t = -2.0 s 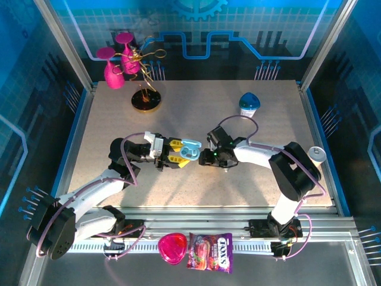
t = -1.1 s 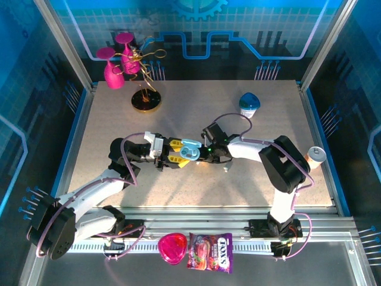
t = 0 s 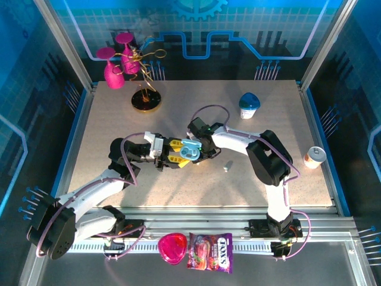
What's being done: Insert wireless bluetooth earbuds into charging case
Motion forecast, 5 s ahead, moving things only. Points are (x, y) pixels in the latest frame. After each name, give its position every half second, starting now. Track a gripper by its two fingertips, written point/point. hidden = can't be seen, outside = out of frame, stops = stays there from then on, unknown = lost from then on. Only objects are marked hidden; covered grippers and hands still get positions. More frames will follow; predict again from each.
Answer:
blue charging case: (190, 150) (190, 150) (191, 147) (194, 139) stops
blue earbud: (197, 163) hidden hidden hidden hidden hidden hidden (239, 171) stops
left gripper: (190, 145)/(190, 160) (190, 144)/(190, 159) (190, 142)/(191, 156) (192, 137)/(195, 148) stops
right gripper: (195, 159)/(196, 163) (196, 159)/(197, 162) (205, 155)/(206, 158) (221, 149)/(223, 152) (226, 151)/(227, 154) (234, 161)/(235, 164) (238, 168)/(239, 171) (237, 167)/(239, 170) (235, 166)/(236, 170) stops

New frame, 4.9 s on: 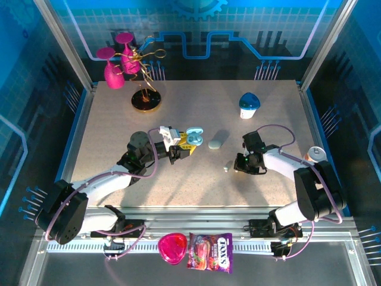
blue charging case: (195, 137) (196, 138) (199, 136) (199, 135) (199, 134) (199, 134) (199, 134) (200, 134) (201, 138) (201, 141) (201, 141)
blue earbud: (236, 170) hidden hidden hidden hidden hidden hidden (204, 137) (205, 141) hidden hidden
right gripper: (235, 168)/(236, 171) (231, 155)/(232, 158) (211, 139)/(213, 142) (198, 137)/(199, 140) (197, 135)/(198, 138) (198, 135)/(199, 138) (194, 134)/(196, 139) (203, 131)/(204, 138) (208, 125)/(209, 130) (206, 129)/(207, 134) (204, 135)/(206, 140)

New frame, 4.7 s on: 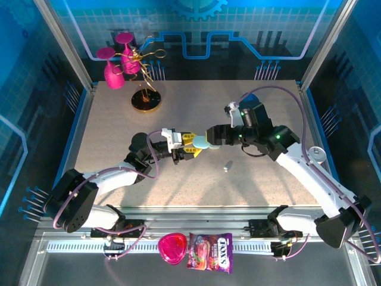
blue charging case: (201, 142) (200, 140) (199, 138) (210, 131) (217, 123) (213, 121) (213, 124) (216, 125) stops
left gripper: (201, 136)/(202, 149) (200, 135)/(202, 147) (199, 133)/(201, 145) (194, 135)/(200, 152) (190, 138)/(199, 158) (188, 142)/(198, 162) (189, 142)/(199, 161) (192, 139)/(202, 157) (206, 138)/(210, 155) (212, 138)/(214, 153) (213, 139)/(215, 152)
right gripper: (206, 134)/(207, 138) (202, 135)/(205, 140) (199, 136)/(203, 143) (208, 129)/(213, 135) (215, 121)/(218, 126) (211, 119)/(214, 124) (211, 121)/(215, 126) (217, 120)/(221, 128) (232, 137)/(236, 144) (239, 150)/(243, 156) (240, 155)/(244, 161)

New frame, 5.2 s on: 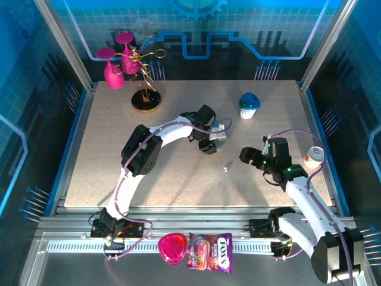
pale green charging case: (214, 144) (214, 144) (212, 142) (211, 144) (210, 145) (210, 144) (208, 137) (205, 129) stops
left gripper: (214, 139)/(215, 151) (212, 141)/(213, 151) (211, 139)/(213, 148) (210, 140)/(212, 151) (210, 140)/(211, 153) (207, 139)/(210, 156) (204, 131)/(208, 150) (201, 122)/(205, 141) (199, 123)/(204, 138) stops
right gripper: (240, 155)/(244, 161) (239, 154)/(243, 160) (227, 146)/(236, 155) (215, 144)/(219, 151) (213, 144)/(216, 150) (213, 142)/(215, 149) (211, 135)/(213, 143) (208, 127)/(210, 136) (205, 127)/(207, 136) stops

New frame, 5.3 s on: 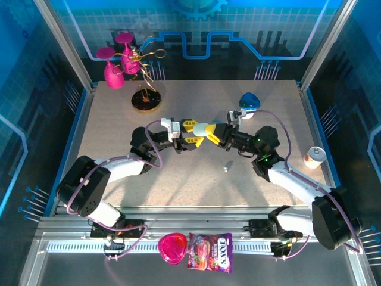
pale green charging case: (202, 129) (201, 129) (201, 131) (200, 135) (198, 138) (197, 141) (198, 141) (199, 142) stops
left gripper: (199, 124)/(204, 137) (199, 124)/(204, 136) (199, 126)/(203, 138) (198, 129)/(201, 142) (196, 133)/(199, 145) (195, 136)/(198, 148) (196, 138)/(199, 150) (196, 139)/(199, 152) (195, 140)/(198, 153) stops
right gripper: (205, 128)/(207, 136) (204, 128)/(207, 136) (210, 125)/(218, 134) (209, 131)/(213, 138) (206, 138)/(205, 143) (205, 142)/(200, 146) (206, 139)/(203, 143) (206, 136)/(207, 140) (214, 144)/(214, 149) (224, 156)/(224, 163) (220, 159)/(220, 166)

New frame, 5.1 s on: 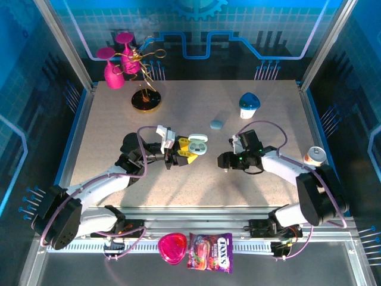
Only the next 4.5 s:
pale green charging case: (198, 145) (198, 145) (198, 145) (198, 145) (198, 145) (198, 142) (199, 140) (199, 137) stops
pale green earbud: (226, 169) (226, 169) hidden (223, 170) (224, 169) (226, 160) (218, 146) (208, 137) (203, 135) (202, 134)
left gripper: (195, 142)/(198, 155) (195, 142)/(198, 155) (195, 142)/(198, 155) (195, 142)/(198, 155) (195, 142)/(198, 155) (196, 140)/(199, 152) (197, 138)/(200, 149) (197, 136)/(200, 147) stops
right gripper: (219, 160)/(220, 166) (218, 161)/(218, 168) (218, 164)/(219, 170) (220, 166)/(221, 171) (223, 166)/(223, 170) (225, 157)/(226, 161) (217, 144)/(217, 147) (207, 136)/(207, 138) (202, 133)/(203, 136) (201, 132)/(202, 135)

